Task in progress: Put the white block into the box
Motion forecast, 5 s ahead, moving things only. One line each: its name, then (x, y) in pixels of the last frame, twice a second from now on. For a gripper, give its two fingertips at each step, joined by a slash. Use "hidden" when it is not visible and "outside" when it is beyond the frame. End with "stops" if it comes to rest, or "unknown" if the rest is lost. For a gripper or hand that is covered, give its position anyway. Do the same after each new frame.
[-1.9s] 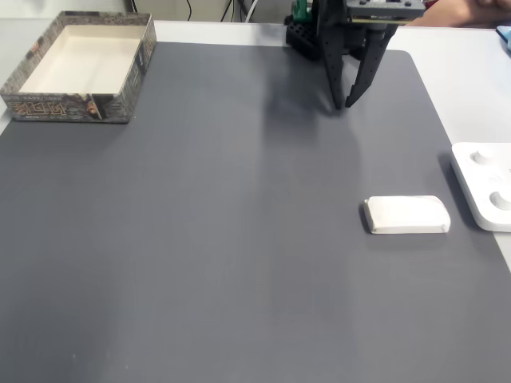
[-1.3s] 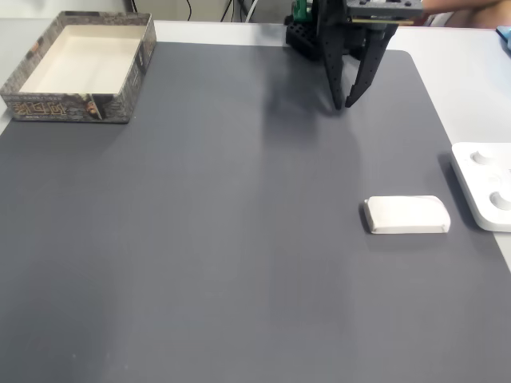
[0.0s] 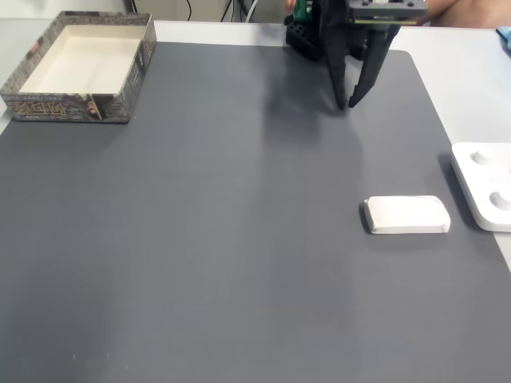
black robot gripper: (342, 109)/(351, 106) (351, 105)/(362, 103) (361, 114)/(374, 112) (374, 164)/(387, 162) (396, 190)/(408, 189) (403, 194)/(416, 192) (409, 195)/(419, 190) (415, 198)/(419, 188) (417, 197)/(418, 184) (419, 195)/(417, 179) (422, 201)/(410, 169)

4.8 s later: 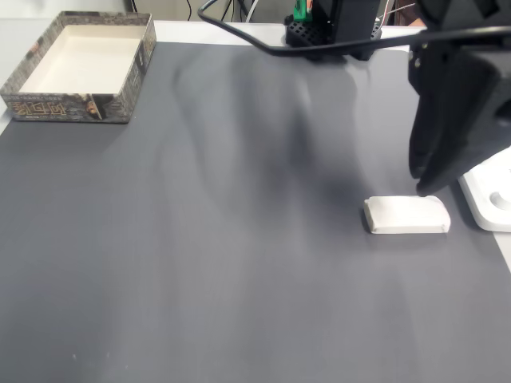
white block: (407, 215) (407, 215) (407, 215) (407, 215) (407, 215) (407, 215) (408, 216) (395, 191) (374, 149) (352, 107) (251, 43)
black robot gripper: (421, 194)/(416, 176) (423, 211)/(401, 157) (418, 222)/(395, 162) (415, 234)/(395, 178) (412, 238)/(393, 181) (409, 238)/(392, 184) (406, 237)/(395, 195) (389, 209)/(389, 175) (360, 162)/(376, 135) (332, 115)/(364, 95) (226, 45)/(271, 41)

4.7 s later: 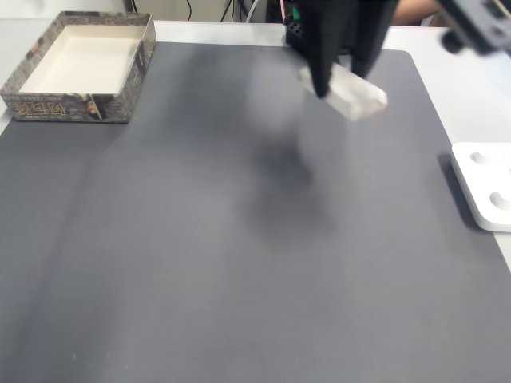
white block: (343, 90) (216, 32) (140, 12) (98, 17) (78, 45) (81, 61) (80, 67) (79, 71) (78, 75) stops
black robot gripper: (321, 97)/(359, 79) (194, 32)/(237, 33) (124, 8)/(163, 17) (82, 13)/(119, 22) (62, 40)/(98, 49) (67, 57)/(101, 64) (61, 58)/(104, 65) (53, 56)/(108, 62) (45, 55)/(113, 60) (74, 29)/(119, 35) (150, 18)/(163, 19)

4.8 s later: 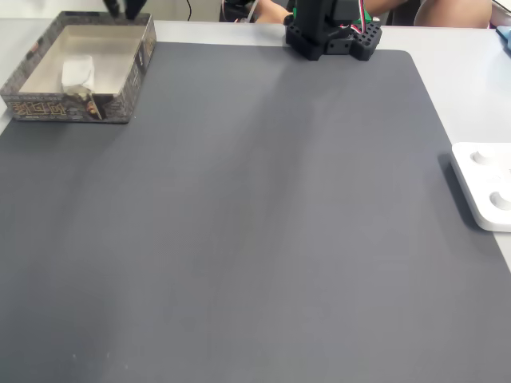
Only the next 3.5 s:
black robot gripper: (115, 16)/(130, 18) (203, 22)/(212, 20) (311, 71)/(322, 68) (343, 90)/(352, 88) (341, 109)/(350, 106) stops

